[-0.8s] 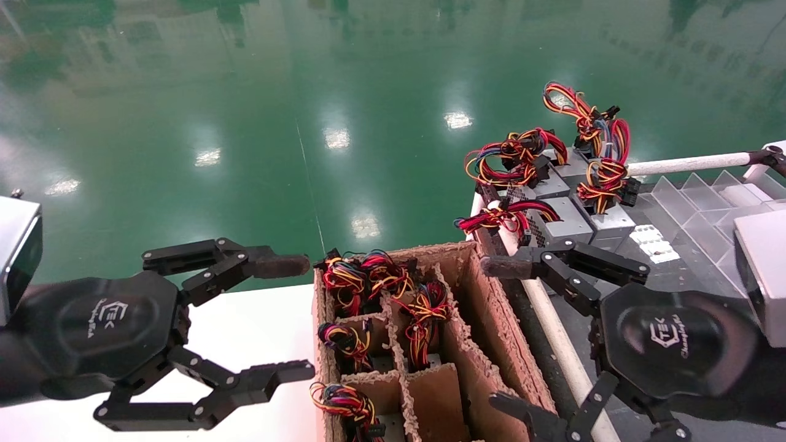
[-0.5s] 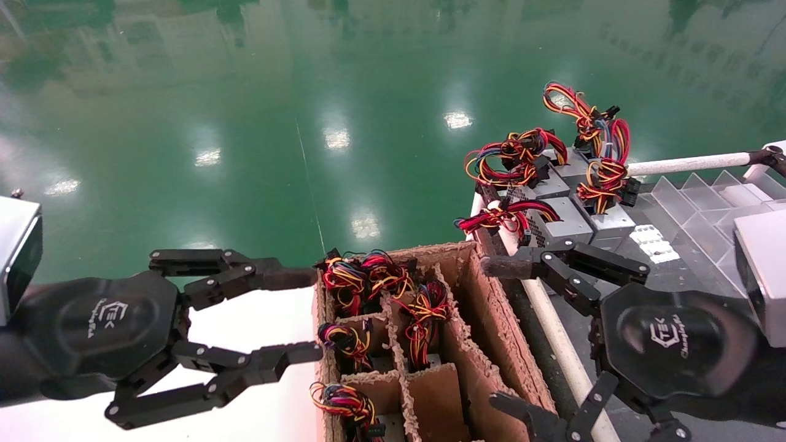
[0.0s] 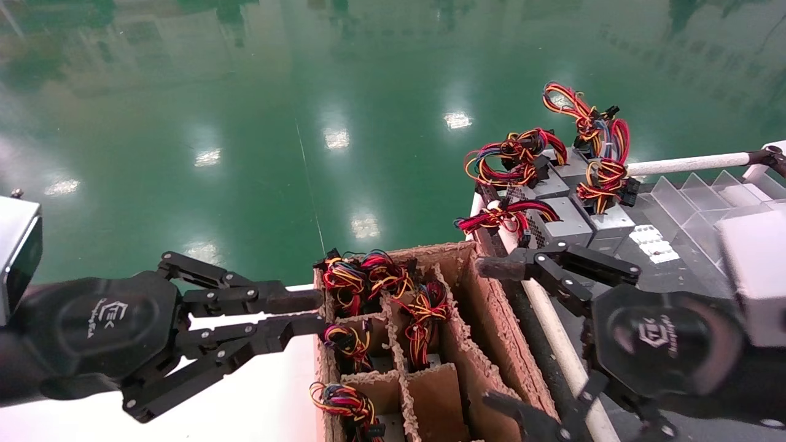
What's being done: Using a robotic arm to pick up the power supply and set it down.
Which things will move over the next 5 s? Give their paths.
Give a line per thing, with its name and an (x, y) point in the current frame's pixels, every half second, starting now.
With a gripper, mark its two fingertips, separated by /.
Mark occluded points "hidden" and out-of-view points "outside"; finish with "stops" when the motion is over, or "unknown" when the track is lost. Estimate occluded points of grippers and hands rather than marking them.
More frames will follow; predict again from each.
grey power supply with coloured cables: (366, 424) (366, 424) (366, 424) (366, 424) (367, 421) (368, 420) (382, 395) (404, 354) (537, 271) (645, 262) (664, 270)
robot's left gripper: (323, 330)/(322, 295) (324, 316)/(324, 308) (324, 319)/(324, 305) (320, 342)/(320, 286) (306, 373)/(308, 264) (297, 387)/(300, 256) stops
robot's right gripper: (470, 385)/(479, 285) (417, 405)/(431, 329) outside/(371, 378) outside/(349, 383) (330, 414)/(338, 379) (334, 404)/(336, 394) (341, 364)/(342, 360) (411, 253)/(412, 249) (565, 143)/(566, 140) (709, 133)/(710, 131) (745, 160)/(747, 159)

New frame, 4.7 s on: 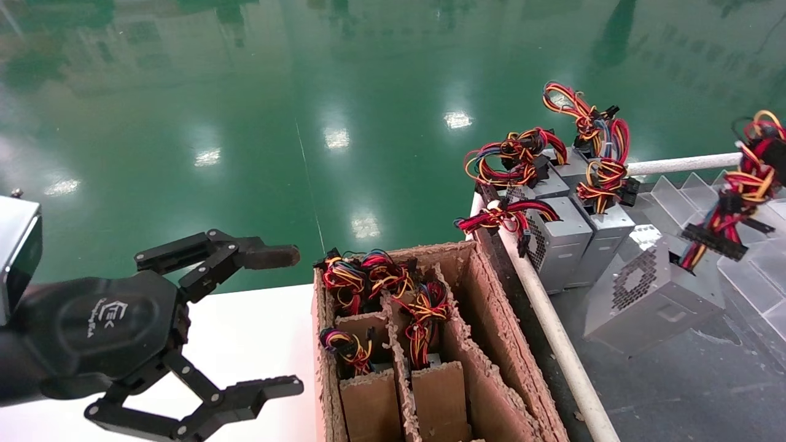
grey power supply with coloured cables: (669, 277) (660, 265) (651, 253) (643, 236) (635, 212) stops
robot's right gripper: (735, 148)/(737, 146) (740, 158)/(743, 156) (703, 141)/(705, 140) (669, 122)/(671, 121) (637, 109)/(639, 108) (613, 125)/(615, 123) (616, 133)/(621, 130) (617, 143)/(634, 132) (621, 136)/(652, 111) (627, 119)/(665, 83) (590, 151)/(622, 106)

